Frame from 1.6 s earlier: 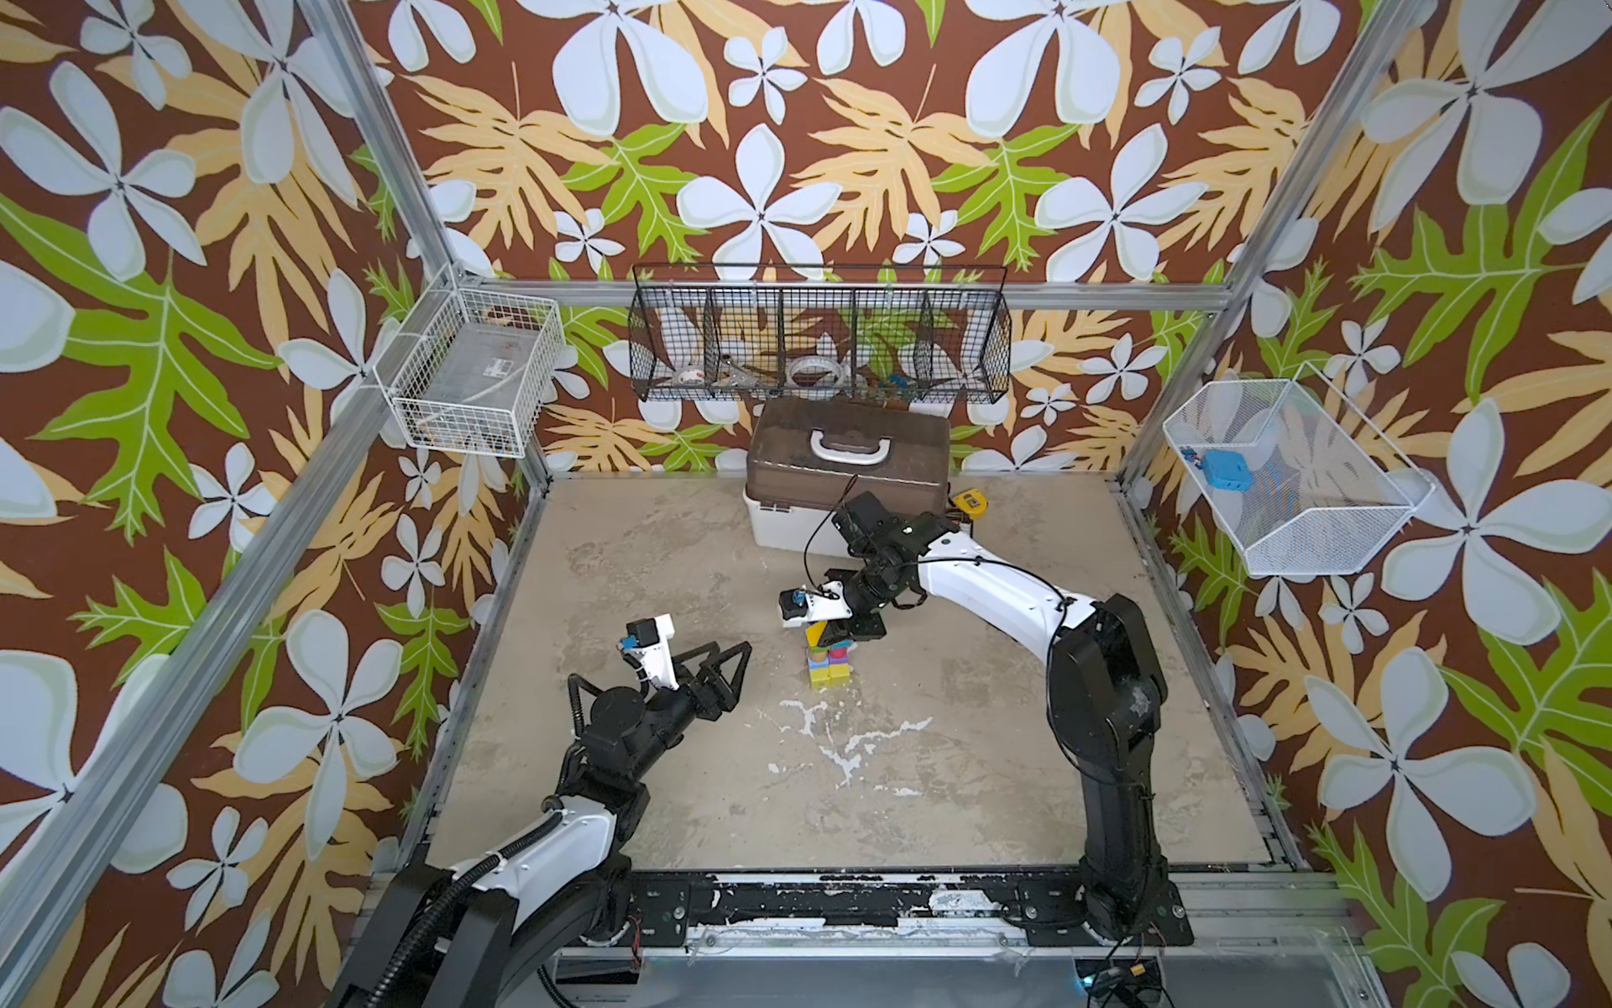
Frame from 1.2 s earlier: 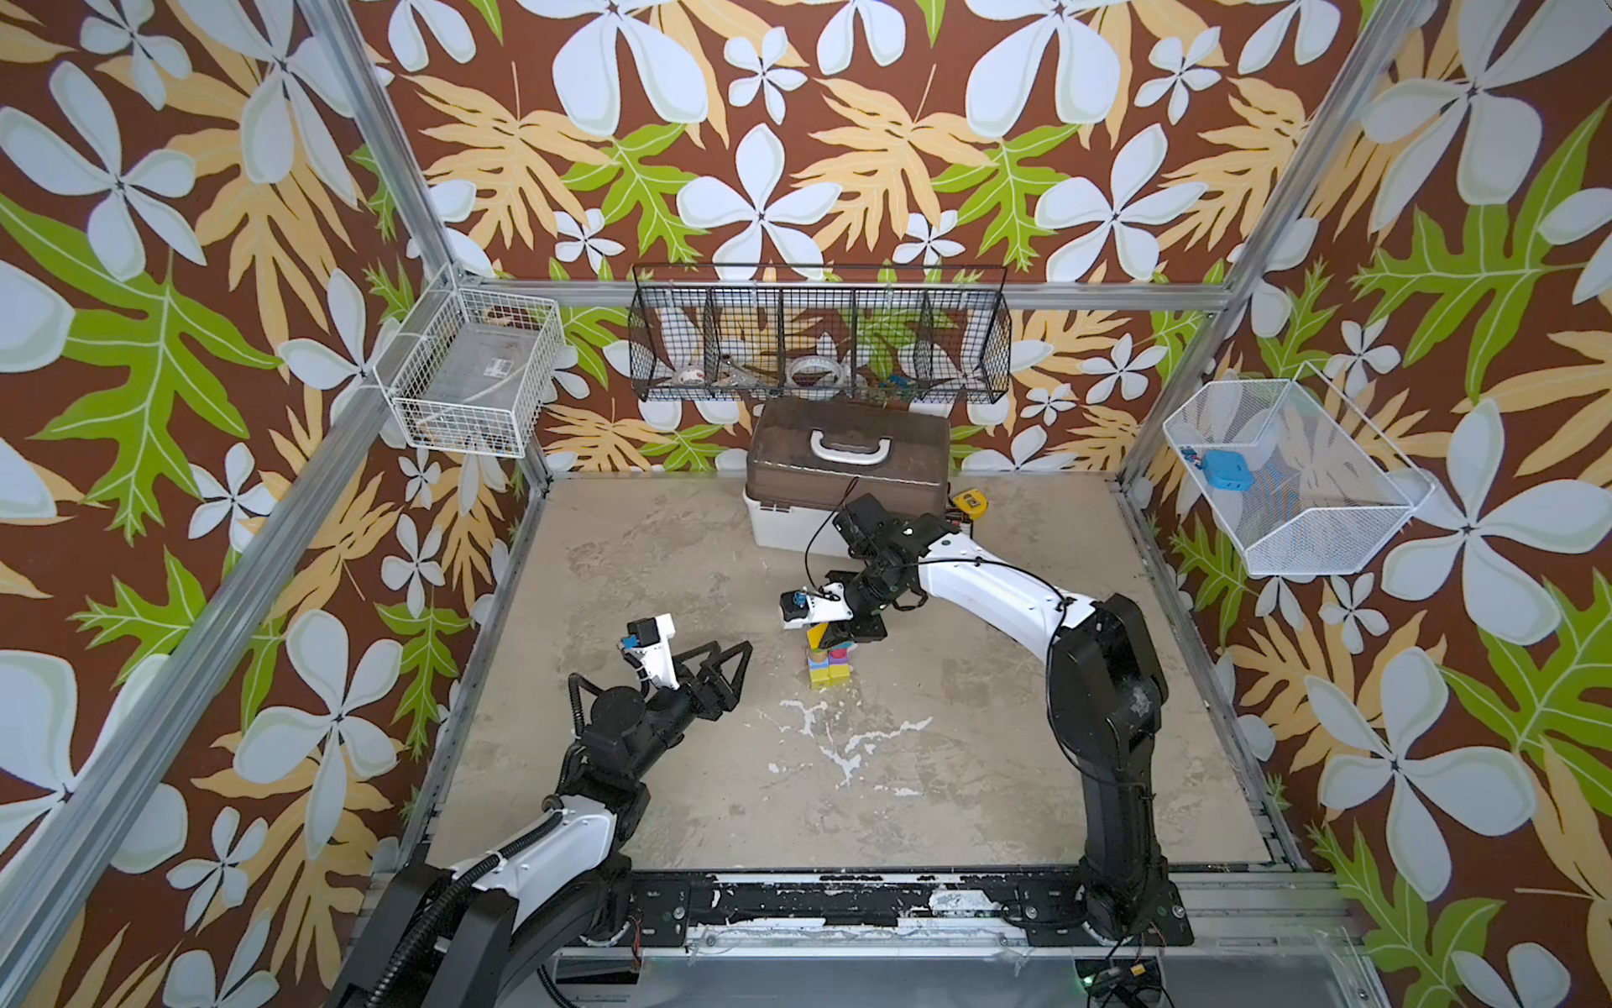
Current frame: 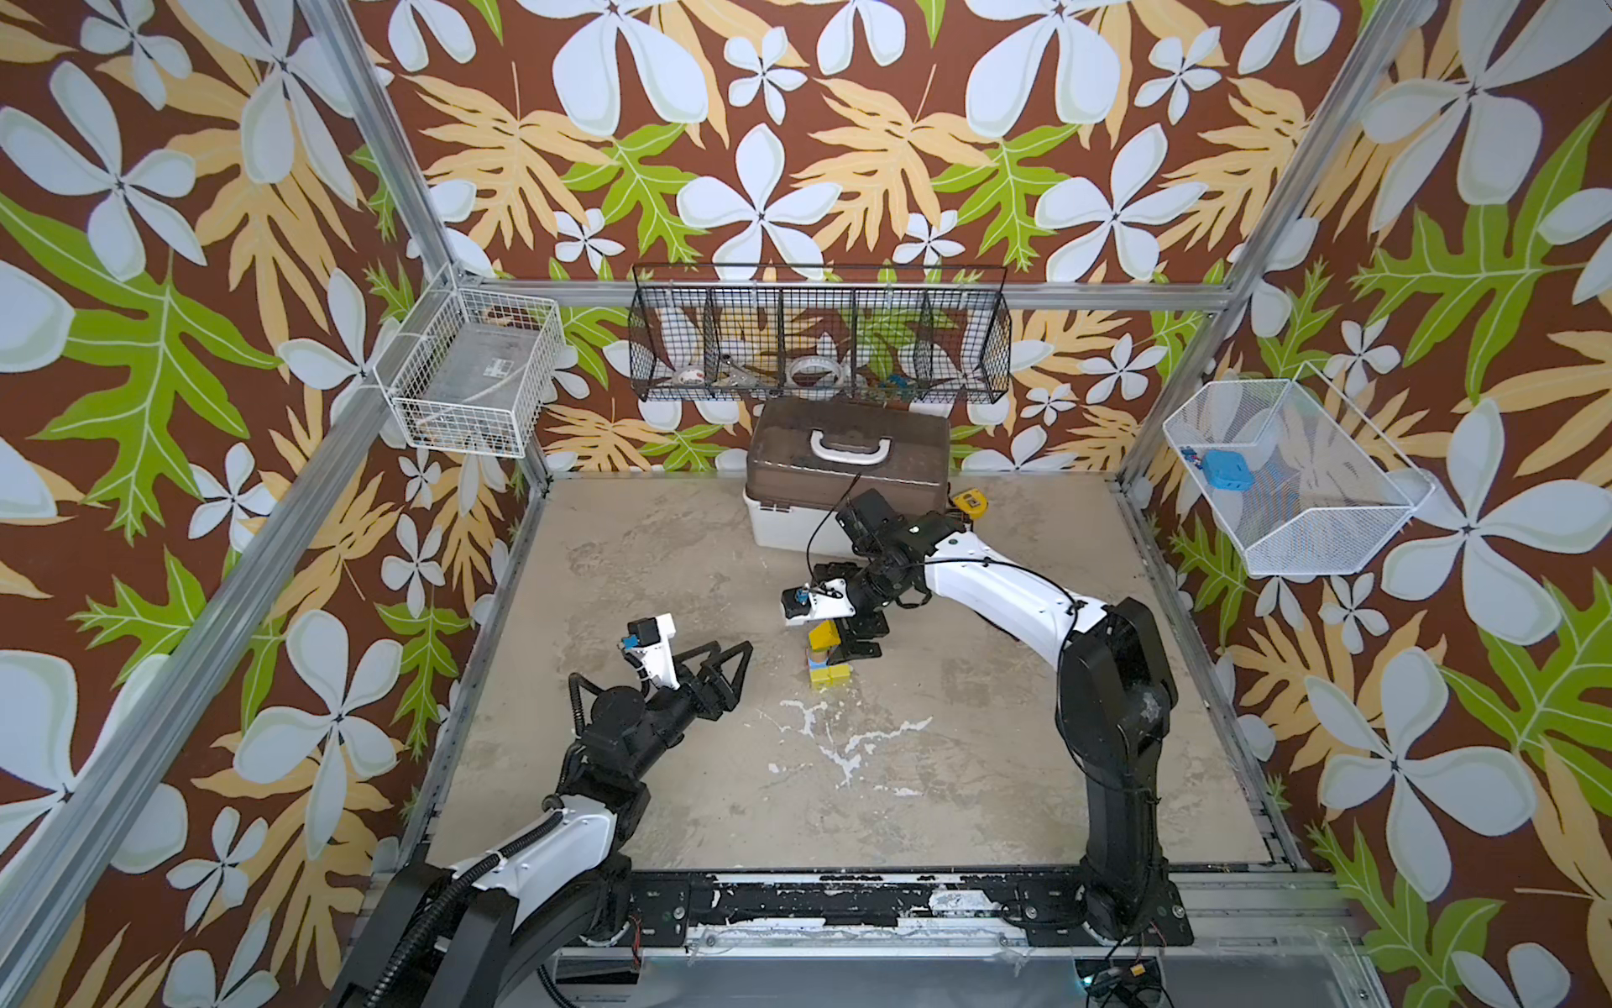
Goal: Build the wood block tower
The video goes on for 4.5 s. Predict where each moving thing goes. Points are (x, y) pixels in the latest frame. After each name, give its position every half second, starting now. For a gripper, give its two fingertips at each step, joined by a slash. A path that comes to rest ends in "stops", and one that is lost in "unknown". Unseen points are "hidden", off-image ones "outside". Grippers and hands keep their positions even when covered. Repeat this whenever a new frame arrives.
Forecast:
robot's left gripper: (719, 645)/(750, 646) (719, 644)/(750, 646) (719, 644)/(750, 646) (719, 644)/(750, 645) (719, 644)/(750, 645) (694, 630)/(733, 630) (588, 646)/(645, 630) (588, 628)/(655, 615) (593, 616)/(659, 606) (597, 619)/(662, 610)
robot's right gripper: (828, 663)/(810, 605) (829, 653)/(815, 594) (827, 648)/(815, 590) (825, 647)/(815, 588) (824, 646)/(814, 587) (875, 626)/(887, 559) (1021, 647)/(1089, 645) (1023, 629)/(1091, 628) (1022, 614)/(1086, 614) (1020, 614)/(1084, 613)

